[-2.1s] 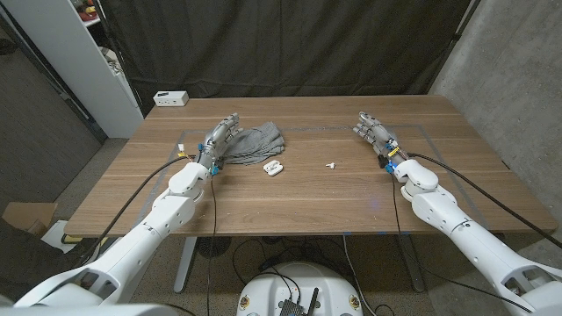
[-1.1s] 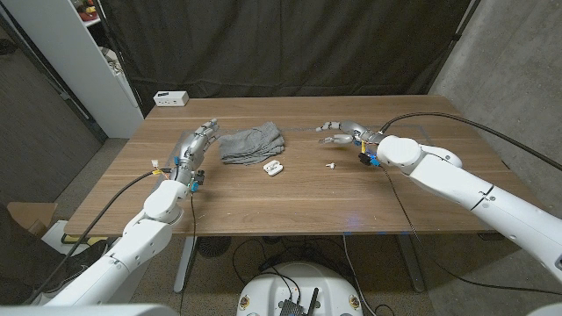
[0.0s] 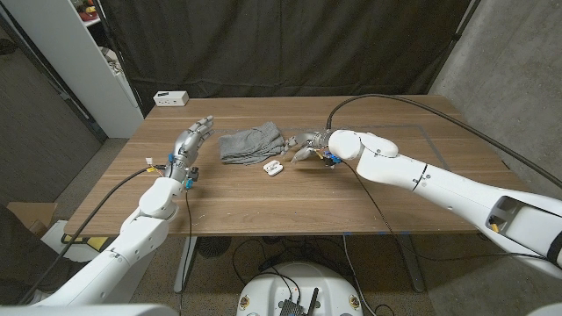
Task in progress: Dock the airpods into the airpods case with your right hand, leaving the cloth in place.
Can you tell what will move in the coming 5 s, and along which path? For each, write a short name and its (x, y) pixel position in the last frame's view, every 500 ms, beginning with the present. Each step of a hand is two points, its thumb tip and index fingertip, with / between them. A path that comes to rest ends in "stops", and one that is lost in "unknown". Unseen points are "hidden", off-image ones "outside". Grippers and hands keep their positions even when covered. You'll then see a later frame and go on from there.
white AirPods case: (273, 168) (273, 168) (273, 168) (273, 168) (273, 168) (274, 169) (279, 167) (295, 154) (313, 143) (326, 145) (326, 145)
right robot hand: (292, 162)/(283, 152) (287, 167)/(278, 158) (282, 166)/(275, 157) (278, 165)/(271, 158) (277, 165)/(269, 159) (276, 164)/(268, 161) (281, 163)/(273, 160) (298, 150)/(291, 146) (317, 140)/(311, 136) (328, 142)/(323, 138) (326, 146)/(325, 139)

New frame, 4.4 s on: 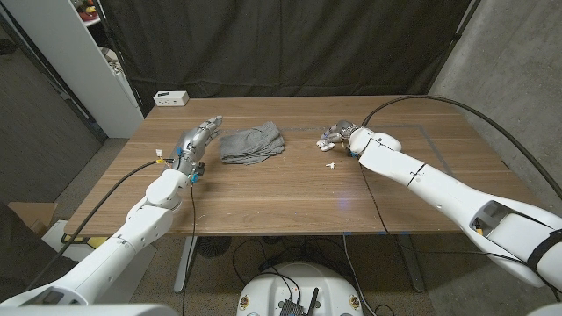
right robot hand: (328, 141)/(322, 138) (326, 145)/(324, 139) (324, 148)/(327, 140) (332, 162)/(334, 153) (333, 167)/(333, 160) (334, 168)/(333, 161) (333, 168)/(332, 161) stops

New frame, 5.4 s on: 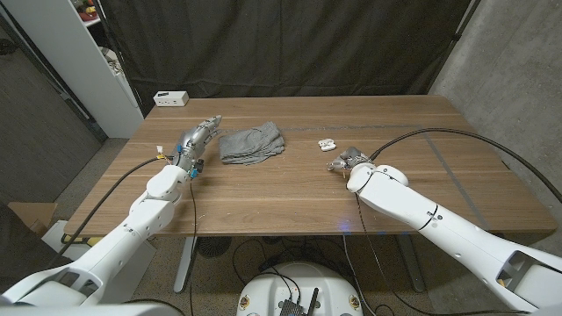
robot's right hand: (326, 168) (322, 170) (323, 173) (323, 174) (320, 177) (321, 179) (323, 183) (322, 184) (325, 183) (327, 177) (327, 165)

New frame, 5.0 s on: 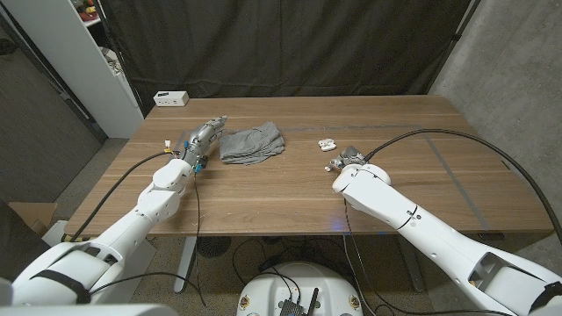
white AirPod earbud: (328, 169) (328, 169) (328, 169) (328, 169) (328, 169) (328, 167) (329, 165) (330, 161) (333, 155) (333, 149) (332, 147)
right robot hand: (332, 168)/(331, 162) (327, 170)/(329, 164) (326, 171)/(327, 165) (328, 172)/(327, 167) (329, 172)/(327, 167) (330, 171)/(327, 165) (331, 168)/(328, 162) (333, 163)/(330, 156) (335, 156)/(333, 149) (336, 150)/(333, 144) (335, 148)/(331, 142)

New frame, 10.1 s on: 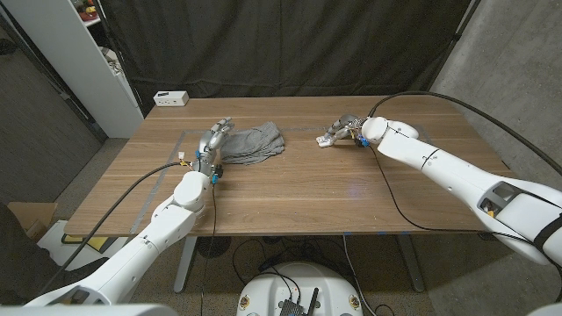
left robot hand: (229, 133)/(230, 118) (238, 118)/(238, 105) (251, 109)/(252, 98) (270, 110)/(274, 101) (290, 110)/(292, 101) (303, 117)/(300, 106) (305, 121)/(302, 110) (308, 120)/(311, 111) (313, 119)/(320, 105) (316, 121)/(320, 109) (321, 120)/(323, 110)
right robot hand: (332, 138)/(328, 133) (331, 138)/(326, 131) (333, 138)/(326, 130) (336, 139)/(330, 130) (340, 138)/(333, 129) (344, 138)/(338, 128) (351, 139)/(345, 128) (356, 139)/(351, 129) (358, 140)/(353, 130) stops

